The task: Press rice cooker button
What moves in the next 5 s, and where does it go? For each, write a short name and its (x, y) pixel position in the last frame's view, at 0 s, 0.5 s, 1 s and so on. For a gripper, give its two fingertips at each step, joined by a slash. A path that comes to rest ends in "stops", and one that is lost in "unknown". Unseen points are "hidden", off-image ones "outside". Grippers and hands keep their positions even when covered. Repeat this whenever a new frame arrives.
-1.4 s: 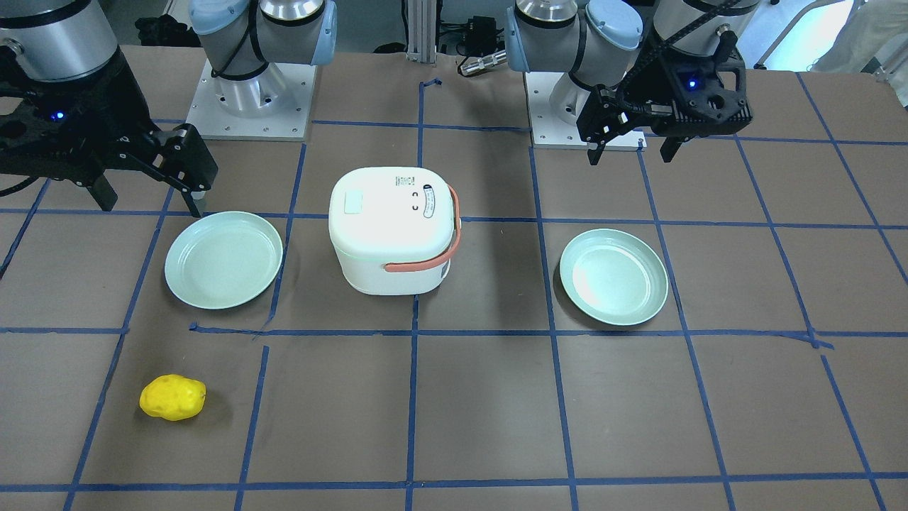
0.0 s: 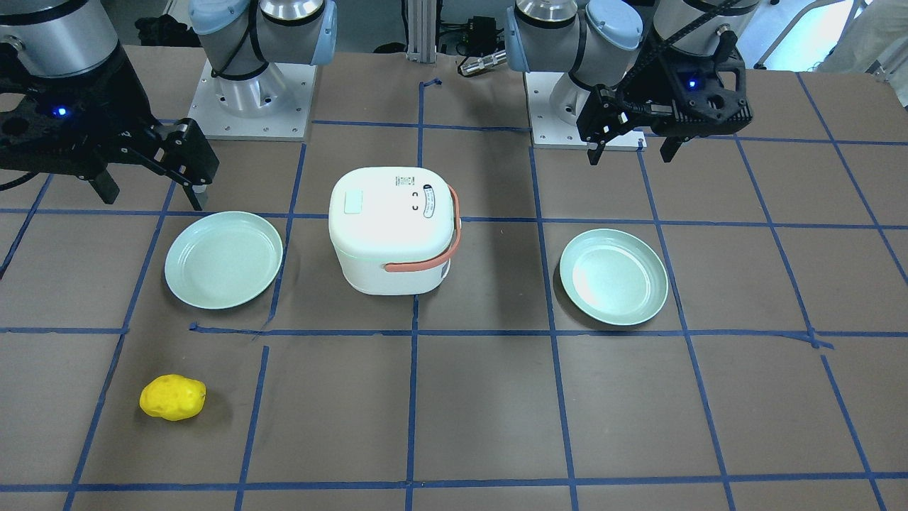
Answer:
white rice cooker lid: (392, 209) (392, 209) (392, 209) (392, 209) (392, 209) (392, 209) (392, 209) (392, 209) (399, 203) (420, 186) (441, 169)
robot's right gripper: (186, 202)/(99, 193) (185, 198)/(120, 192) (253, 185)/(248, 185) (317, 190)/(316, 190) (345, 192)/(344, 192) (347, 191)/(347, 191) (347, 193)/(347, 193) (345, 195)/(345, 195) (346, 197)/(345, 197) (344, 203)/(310, 198) (280, 209)/(204, 197)

